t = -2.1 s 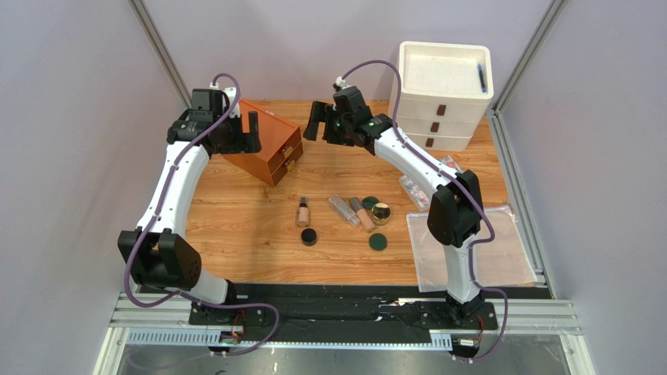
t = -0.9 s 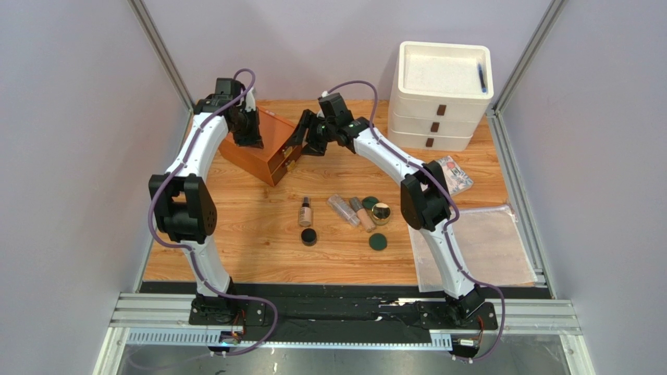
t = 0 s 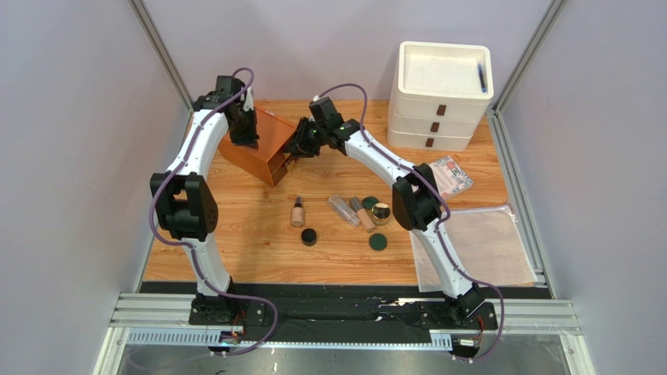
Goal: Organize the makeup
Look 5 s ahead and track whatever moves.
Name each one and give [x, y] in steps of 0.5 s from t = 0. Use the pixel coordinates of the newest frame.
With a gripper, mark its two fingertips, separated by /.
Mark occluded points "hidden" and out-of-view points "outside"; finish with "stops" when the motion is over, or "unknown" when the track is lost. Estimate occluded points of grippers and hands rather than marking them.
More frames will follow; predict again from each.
clear upper drawer: [273, 146] [281, 150] [295, 156] stops
clear plastic bottle: [344, 210] [344, 210] [344, 210] [344, 210] [344, 211] [344, 210] [334, 178] [297, 140] [296, 150] [301, 160] [304, 161]
robot's right gripper: [288, 152]/[293, 154] [305, 161]/[310, 162] [314, 167]/[333, 170] [336, 183]/[359, 179] [334, 211]/[351, 204] [339, 215]/[347, 211] [330, 181]/[339, 176] [291, 141]/[301, 140] [290, 147]/[300, 149] [292, 139]/[313, 140] [334, 179]/[354, 173]

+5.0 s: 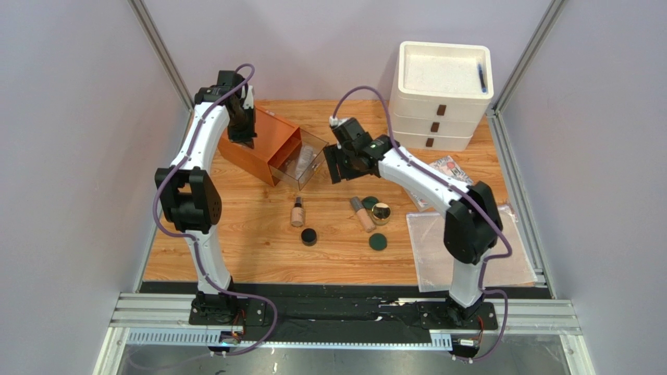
beige tube with grey cap: [363, 215] [362, 215] [359, 212] [348, 190] [316, 148] [297, 131] [292, 149] [288, 158] [287, 159] [288, 159] [294, 159]
robot's right gripper: [334, 179]/[354, 173] [348, 204]/[361, 200] [352, 203]/[358, 201] [346, 176]/[353, 174] [320, 139]/[327, 137] [301, 121]/[306, 121] [299, 135]/[304, 136] [291, 140]/[312, 145] [301, 156]/[324, 151] [296, 221]/[318, 206] [290, 222]/[312, 210]

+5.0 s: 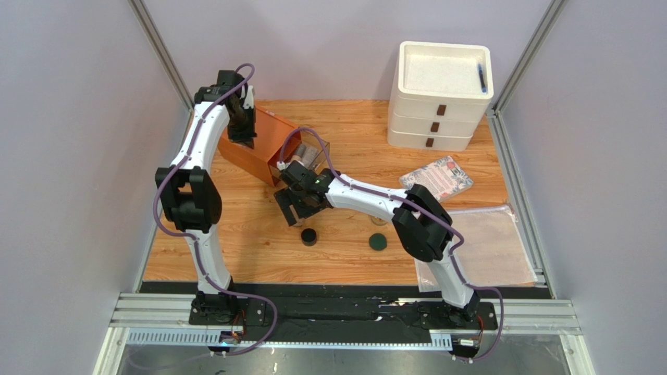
clear upper drawer: [299, 158] [298, 158] [297, 157] [297, 157] [297, 157] [297, 157] [297, 157] [297, 157] [295, 156] [281, 150] [273, 146]
clear plastic bottle: [306, 162] [305, 161] [304, 160] [304, 160] [304, 160] [304, 160] [304, 160] [304, 160] [302, 159] [291, 153] hidden
beige tube with grey cap: [294, 159] [294, 158] [294, 159] [292, 159] [291, 159] [291, 159] [291, 159] [291, 159] [289, 159] [279, 155] hidden
small foundation bottle with black cap: [298, 213] [299, 213] [305, 214] [310, 208] [299, 174] [299, 150] [291, 162] [290, 164] [288, 163] [278, 158] hidden
robot's right gripper: [291, 222]/[314, 210] [289, 221]/[307, 212] [300, 220]/[308, 216] [312, 218]/[319, 212] [293, 179]/[300, 175] [294, 146]/[301, 149] [284, 145]/[304, 153] [325, 139]/[325, 139] [326, 172]/[326, 172] [300, 155]/[300, 155] [291, 162]/[295, 165]

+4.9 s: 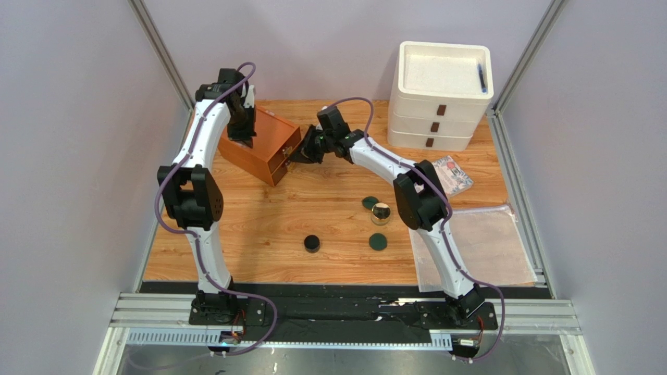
clear lower drawer: [274, 158] [274, 158] [275, 159] [279, 161] [290, 166] [298, 170] [303, 173] stops
gold-lidded jar: [380, 214] [380, 214] [380, 214] [380, 214] [380, 214] [380, 214] [380, 214] [380, 214] [380, 211] [366, 175] hidden
robot's right gripper: [291, 158]/[292, 159] [289, 163]/[301, 173] [288, 165]/[298, 174] [291, 165]/[296, 170] [313, 178]/[320, 182] [321, 177]/[342, 183] [354, 196]/[381, 194] [370, 220]/[394, 217] [373, 220]/[389, 218] [355, 180]/[371, 179] [303, 165]/[318, 162]

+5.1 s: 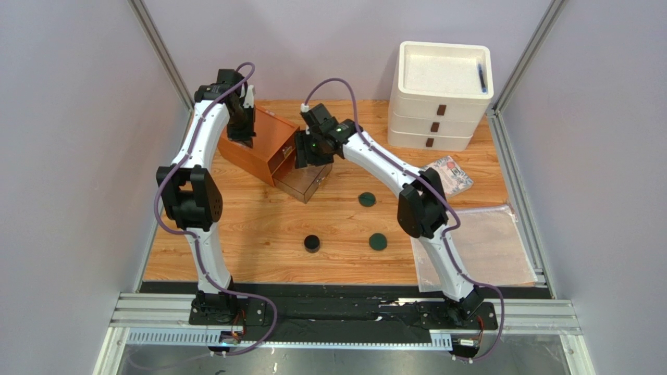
dark green round compact: [367, 199] [367, 199] [367, 199] [367, 199] [367, 199] hidden hidden [315, 152] hidden [305, 162] [305, 162]
robot's right gripper: [300, 166]/[315, 164] [292, 173]/[308, 172] [299, 175]/[320, 173] [347, 192]/[370, 190] [353, 204]/[374, 203] [363, 196]/[370, 196] [362, 194]/[363, 194] [315, 156]/[315, 156] [292, 170]/[315, 167] [323, 181]/[347, 176] [367, 240]/[390, 233]

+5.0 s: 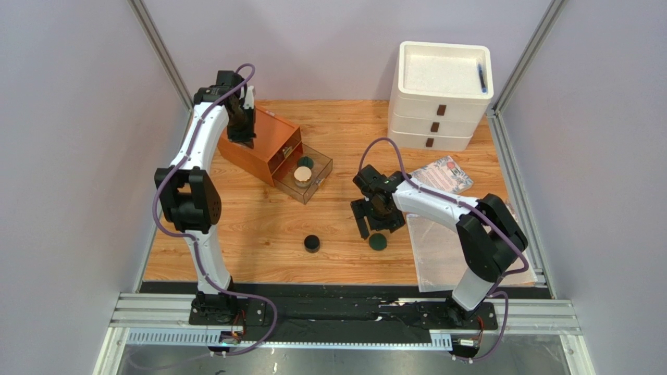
dark green round compact: [377, 242] [381, 240] [352, 189] [309, 163] [315, 167] hidden [317, 170] [317, 170] hidden [317, 170] [317, 170]
small black jar: [312, 244] [312, 244] [312, 244] [312, 244] [312, 244] [312, 244] [312, 243] [312, 241] [306, 194] [306, 172] [308, 167]
robot's right gripper: [366, 238]/[389, 231] [379, 244]/[380, 244] [347, 190]/[347, 190] [297, 161]/[315, 159] [299, 165]/[325, 161] [295, 227]/[316, 209] [309, 255]/[327, 238] [310, 247]/[318, 239] [305, 202]/[314, 196] [301, 161]/[312, 158] [300, 163]/[323, 159]

